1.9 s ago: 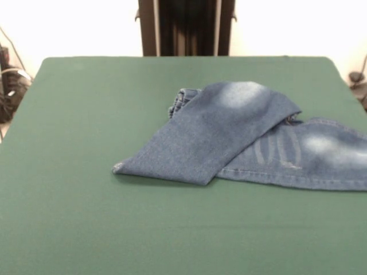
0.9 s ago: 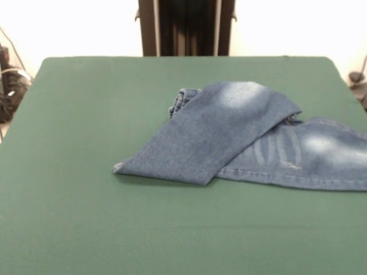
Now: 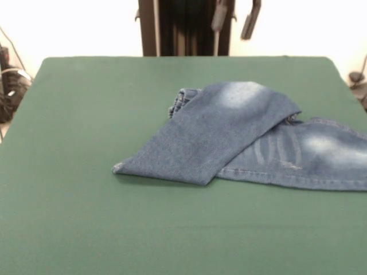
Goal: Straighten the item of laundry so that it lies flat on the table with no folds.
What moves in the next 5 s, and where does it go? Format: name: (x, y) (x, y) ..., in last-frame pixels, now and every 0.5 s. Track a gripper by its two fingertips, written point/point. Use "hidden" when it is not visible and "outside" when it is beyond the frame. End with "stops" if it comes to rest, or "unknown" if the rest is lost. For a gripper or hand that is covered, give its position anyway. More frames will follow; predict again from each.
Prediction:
gripper: (242, 38)/(221, 31) (233, 81)/(214, 73) (217, 99)/(199, 90) (194, 106)/(177, 97) (179, 123)/(163, 116) (172, 138)/(160, 134) (199, 118)/(185, 119) (227, 115)/(209, 119) (219, 121)/(219, 121) (198, 110)/(197, 110) (194, 108)/(171, 109)

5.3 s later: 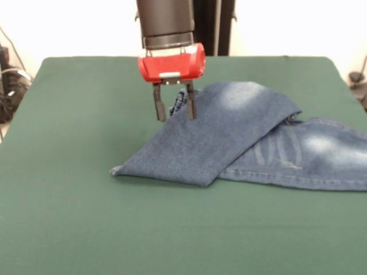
blue denim jeans: (248, 140) (248, 140) (248, 140) (248, 140) (248, 140) (248, 140) (249, 140) (248, 139) (245, 135) (232, 134) (222, 145)
gripper: (191, 117)/(169, 118) (197, 128)/(176, 129) (189, 132)/(169, 132) (166, 133)/(147, 133) (163, 137)/(145, 137) (183, 143)/(168, 145) (198, 136)/(182, 141) (193, 133)/(192, 133) (189, 121)/(189, 121) (172, 109)/(171, 109) (152, 108)/(150, 109)

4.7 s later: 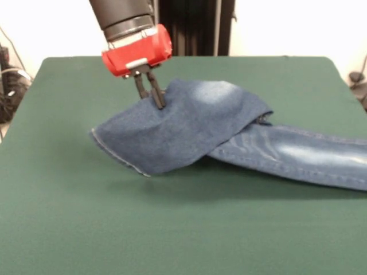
blue denim jeans: (225, 134) (220, 152) (219, 156) stops
gripper: (161, 107)/(161, 107) (156, 107)/(138, 112) (144, 108)/(123, 113) (128, 128)/(107, 132) (126, 145)/(108, 149) (148, 152)/(131, 158) (159, 153)/(142, 160) (154, 156)/(136, 163) (141, 160)/(122, 167) (140, 169)/(122, 176) (151, 169)/(132, 177)

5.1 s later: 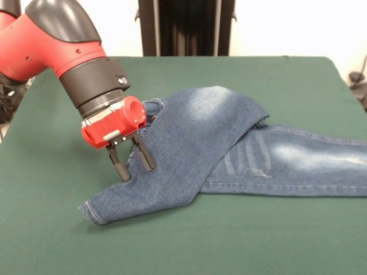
blue denim jeans: (219, 156) (219, 156) (219, 156) (219, 156) (219, 156) (219, 156) (219, 156) (220, 156) (220, 155) (220, 153) (227, 149)
gripper: (151, 169)/(133, 177) (145, 169)/(127, 177) (122, 170)/(104, 177) (97, 178)/(79, 185) (113, 184)/(95, 192) (123, 184)/(105, 193) (124, 183)/(107, 193) (147, 183)/(130, 194) (155, 185)/(155, 185) (148, 175)/(148, 175) (171, 153)/(171, 153)

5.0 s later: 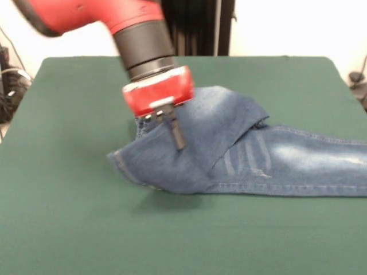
blue denim jeans: (228, 148) (238, 146) (240, 141) (243, 138) (245, 135) (247, 136) (250, 136) (257, 135) (261, 136) (263, 137) (264, 138)
gripper: (182, 147)/(182, 147) (222, 107)/(222, 107) (227, 83)/(227, 83) (261, 78)/(261, 78) (283, 82)/(283, 82) (282, 88)/(282, 88) (296, 84)/(296, 84) (334, 81)/(334, 81) (364, 94)/(364, 94) outside outside

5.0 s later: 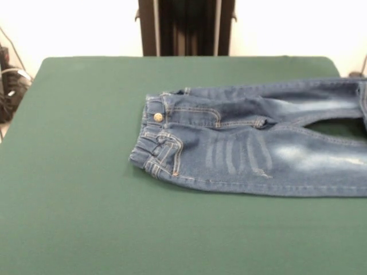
blue denim jeans: (264, 138) (266, 137) (270, 133) (269, 136) (270, 136) (270, 136) (267, 140) stops
gripper: outside outside outside outside outside outside outside outside/(366, 46) (348, 37)/(327, 36) (285, 51)/(264, 48) (200, 73)/(180, 68)

